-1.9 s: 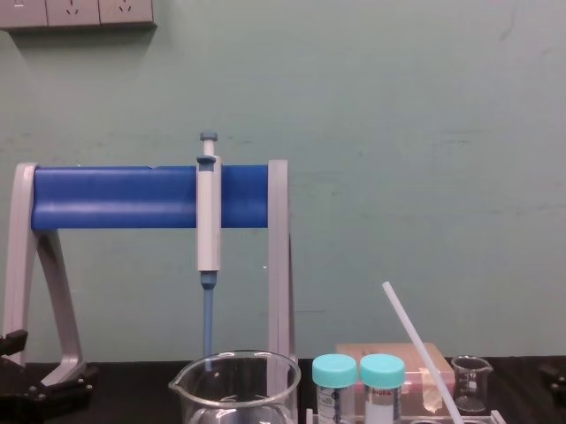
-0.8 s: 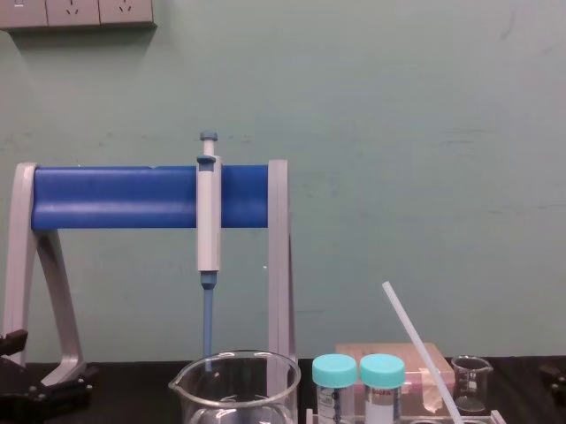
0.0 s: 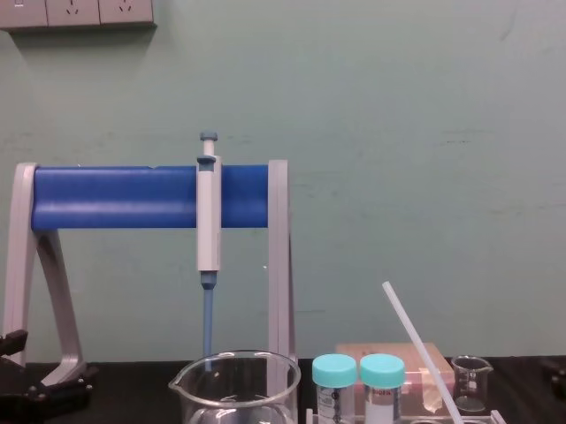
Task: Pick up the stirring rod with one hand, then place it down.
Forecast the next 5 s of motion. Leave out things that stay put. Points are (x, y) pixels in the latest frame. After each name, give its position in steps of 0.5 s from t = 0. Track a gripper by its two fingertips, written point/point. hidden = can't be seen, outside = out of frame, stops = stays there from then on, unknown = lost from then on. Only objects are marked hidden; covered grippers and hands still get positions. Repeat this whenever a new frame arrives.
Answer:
white stirring rod: (442, 390) (442, 390) (442, 390) (442, 390) (442, 390) (442, 390) (443, 390) (444, 390) (445, 390) (446, 374) (451, 341)
right black gripper: (545, 373)/(564, 364) (493, 295)/(553, 282) (443, 302)/(497, 286) (407, 316)/(457, 297) (385, 327)/(433, 307) (373, 329)/(422, 309) (379, 328)/(418, 312) (391, 323)/(413, 314) (398, 321)/(410, 315) (403, 302)/(415, 297) (415, 265)/(428, 261)

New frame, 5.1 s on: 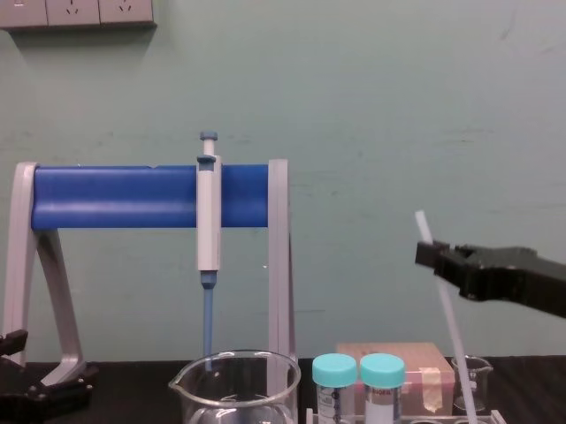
white stirring rod: (453, 330) (471, 235) (507, 230) (516, 234) (513, 232) (511, 230) (510, 230) (509, 231) (507, 233) (504, 234) (501, 236)
right black gripper: (420, 254)/(433, 250) (449, 156)/(465, 153) (483, 149)/(499, 147) (492, 154)/(508, 152) (490, 153)/(506, 150) (488, 150)/(504, 148) (487, 151)/(502, 148) (485, 151)/(501, 148) (483, 153)/(499, 150) (480, 155)/(496, 152) (477, 158)/(493, 155)

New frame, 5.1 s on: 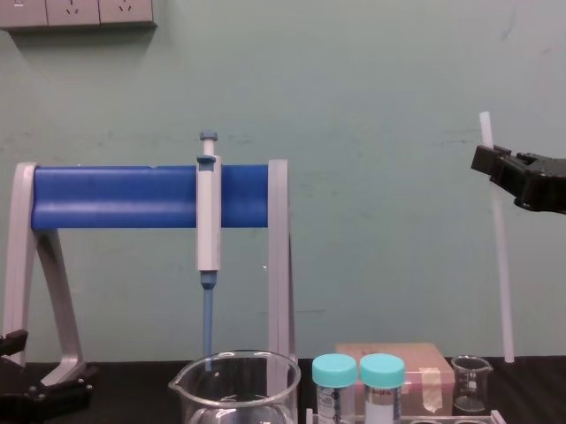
white stirring rod: (501, 237) (499, 238) (497, 239) (466, 254) (447, 305) (450, 320) (453, 335) (454, 350) (457, 369) (463, 381) (463, 382)
right black gripper: (477, 158)/(493, 155) (475, 159)/(491, 156) (473, 160)/(489, 157) (441, 174)/(457, 171) (419, 225)/(433, 222) (424, 239)/(437, 236) (427, 254)/(440, 251) (426, 269)/(440, 266) (428, 289)/(441, 286) (431, 303)/(445, 298) (428, 304)/(446, 298)

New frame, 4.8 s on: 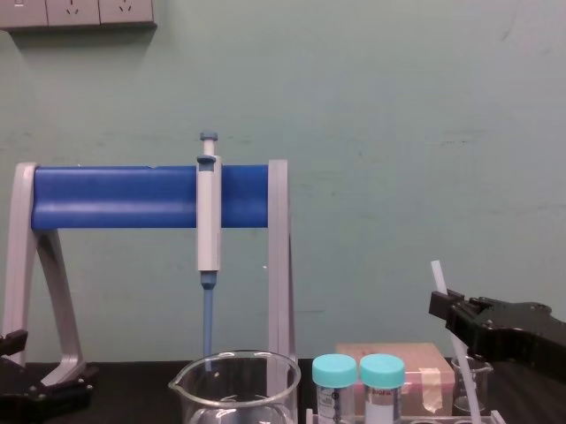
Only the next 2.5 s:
white stirring rod: (468, 382) (455, 382) (447, 390) stops
right black gripper: (433, 304)/(447, 299) (421, 304)/(446, 296) (408, 306)/(456, 293) (434, 307)/(490, 296) (461, 308)/(523, 299) (487, 309)/(556, 302)

